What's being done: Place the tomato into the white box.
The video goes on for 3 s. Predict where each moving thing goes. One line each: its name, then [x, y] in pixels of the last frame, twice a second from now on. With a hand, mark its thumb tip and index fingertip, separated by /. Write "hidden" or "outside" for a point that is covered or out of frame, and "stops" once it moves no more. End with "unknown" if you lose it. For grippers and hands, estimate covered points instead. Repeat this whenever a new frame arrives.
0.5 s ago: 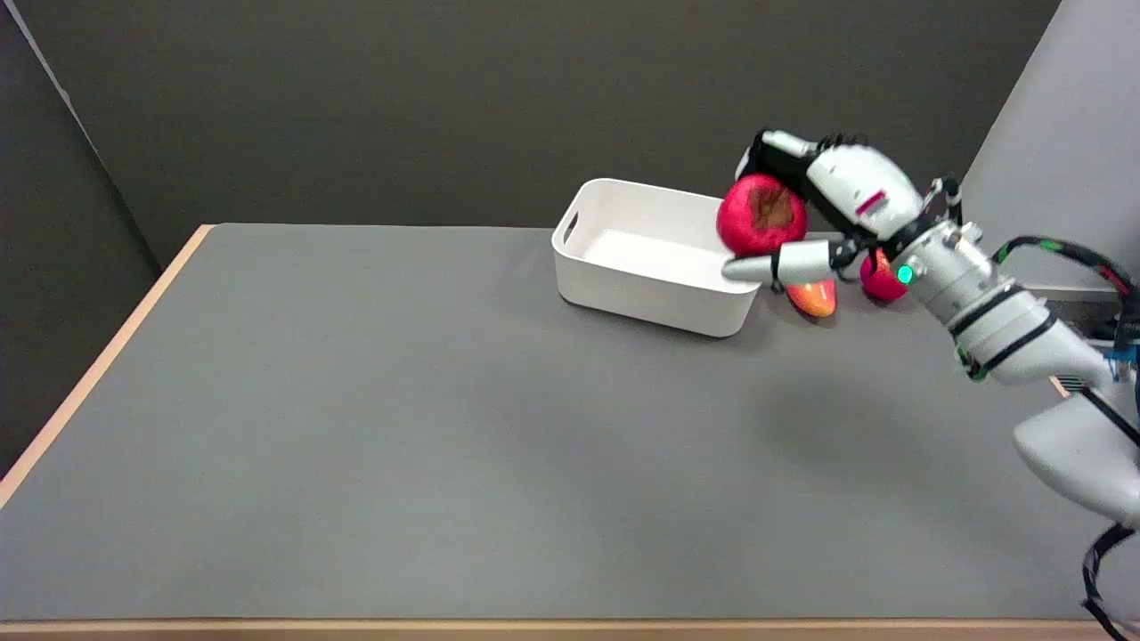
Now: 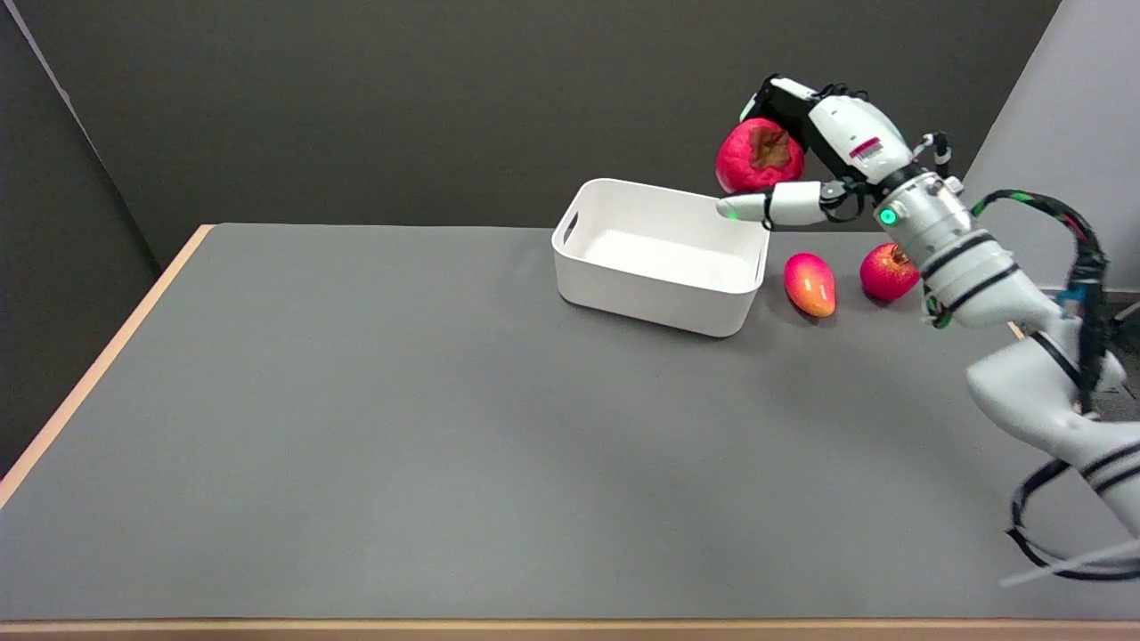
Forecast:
red tomato: [761, 158] [722, 168] [684, 178] [687, 194] [684, 203] [648, 268] [618, 271]
white robot hand: [721, 208]/[743, 119] [687, 212]/[707, 133] [652, 215]/[672, 146] [655, 225]/[674, 163] [661, 206]/[670, 150] [656, 198]/[678, 130] [659, 178]/[684, 110]

